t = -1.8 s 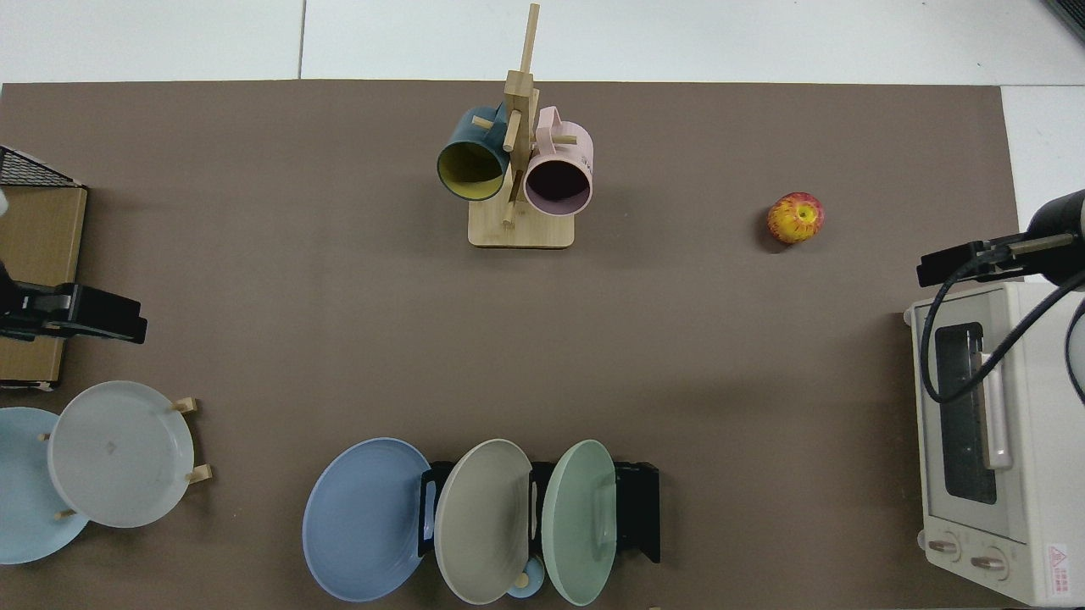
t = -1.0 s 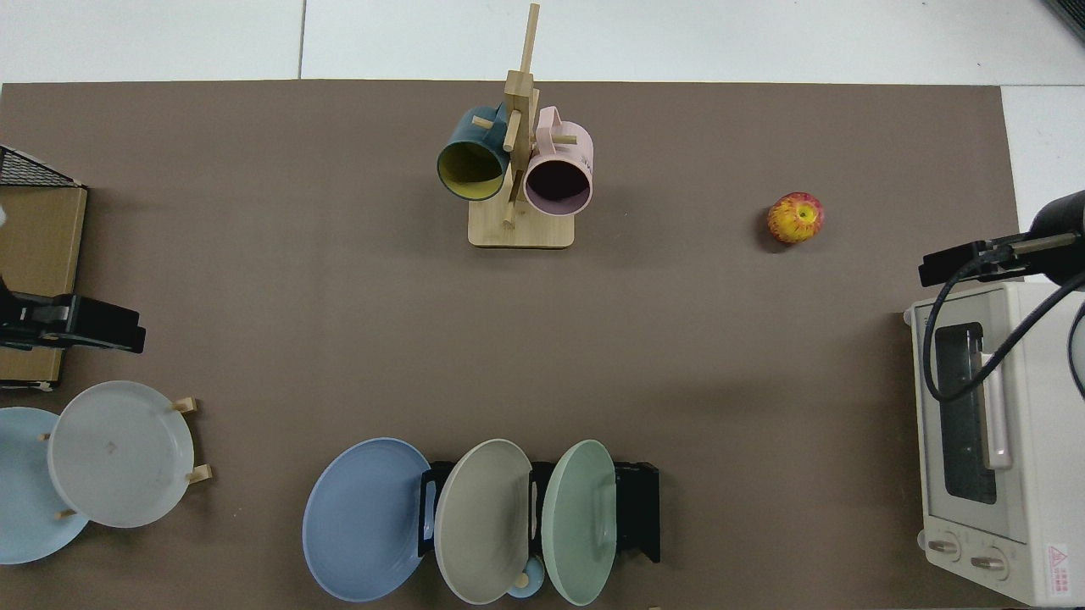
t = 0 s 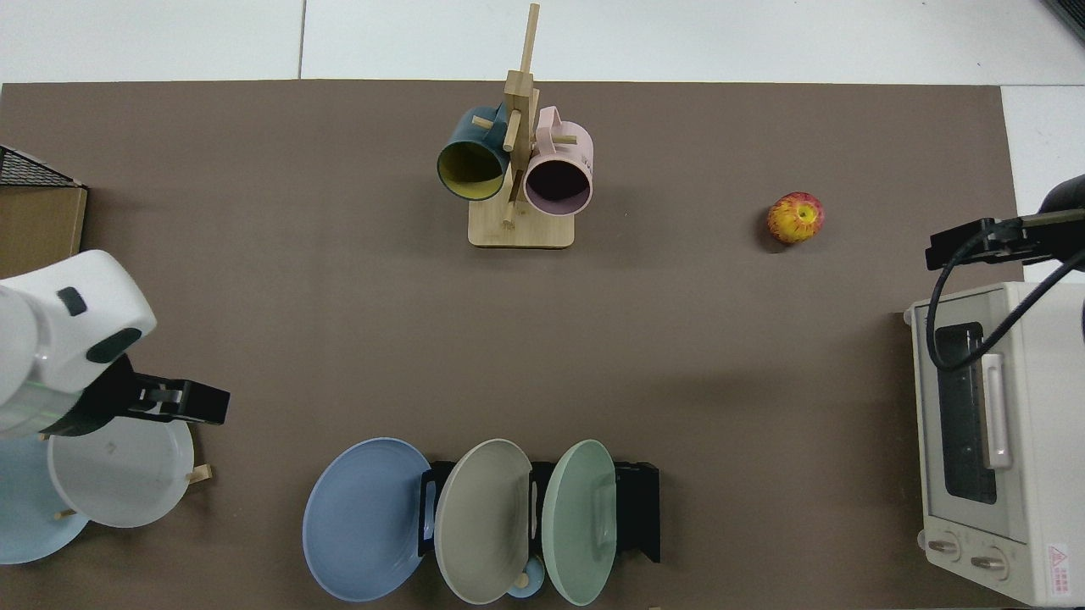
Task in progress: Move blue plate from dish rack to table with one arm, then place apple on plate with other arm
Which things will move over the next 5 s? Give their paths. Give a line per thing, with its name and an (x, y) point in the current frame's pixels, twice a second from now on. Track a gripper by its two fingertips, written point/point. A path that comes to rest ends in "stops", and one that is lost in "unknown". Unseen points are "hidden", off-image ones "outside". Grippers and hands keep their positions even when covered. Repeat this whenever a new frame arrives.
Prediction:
blue plate: (368, 518) (368, 518) (371, 518) (376, 518) (379, 515) (354, 481) (339, 434) (380, 363) (448, 338) (512, 343) (538, 350)
red-yellow apple: (793, 217) (793, 217) (793, 217) (793, 217) (793, 217) (793, 217) (793, 217) hidden hidden (821, 209) (872, 231)
robot's left gripper: (217, 414)/(124, 407) (314, 468)/(240, 459) (351, 502)/(281, 493) (378, 517)/(327, 510) (356, 506)/(347, 504) (327, 474)/(318, 473) (303, 426)/(293, 426) (343, 356)/(336, 357) (422, 331)/(416, 332) (479, 339)/(472, 340) (510, 339)/(469, 343)
robot's right gripper: (1026, 255)/(936, 261) (979, 228)/(895, 234) (917, 209)/(843, 213) (873, 203)/(807, 207) (846, 204)/(785, 207) (835, 200)/(776, 205) (822, 214)/(766, 218) (810, 222)/(765, 225) (815, 209)/(767, 213) (844, 208)/(791, 209) (899, 228)/(837, 228)

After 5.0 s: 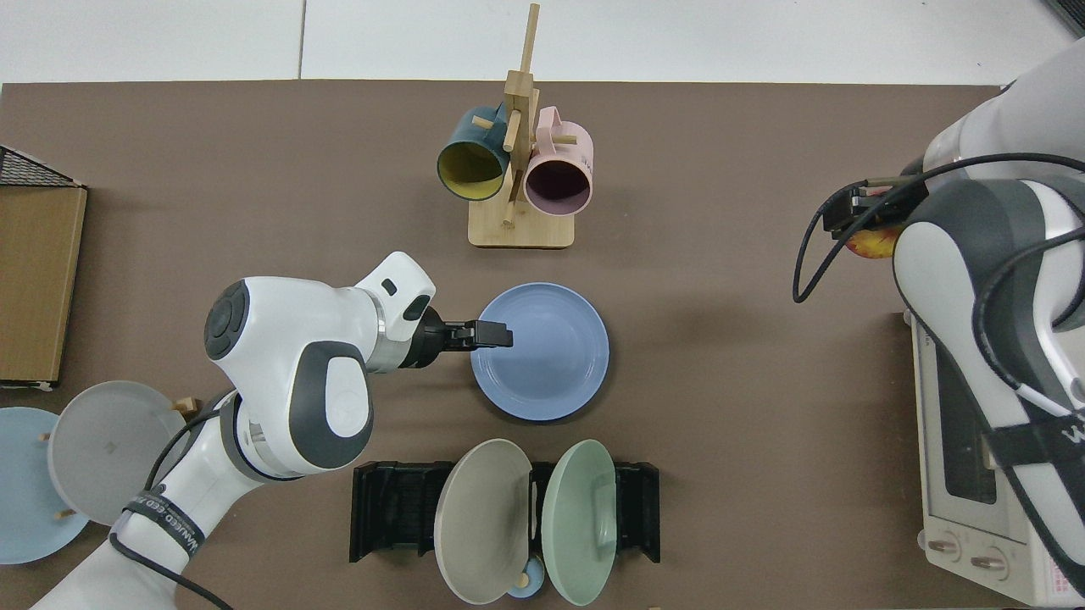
red-yellow apple: (875, 232) (827, 259) (734, 278) (605, 317) hidden hidden hidden hidden (539, 352) stops
robot's left gripper: (511, 339)/(468, 343) (464, 336)/(409, 339) (311, 348)/(232, 335) (234, 334)/(141, 321) (229, 321)/(137, 309) (229, 320)/(136, 308) (220, 318)/(126, 305) (211, 316)/(117, 305) stops
robot's right gripper: (900, 230)/(838, 230) (858, 260)/(795, 256) (766, 281)/(704, 273) (635, 319)/(577, 305) (581, 347)/(530, 329) (570, 355)/(523, 337) (575, 367)/(529, 349) (566, 361)/(509, 336) (633, 326)/(563, 302) (786, 276)/(709, 268) (931, 266)/(850, 265)

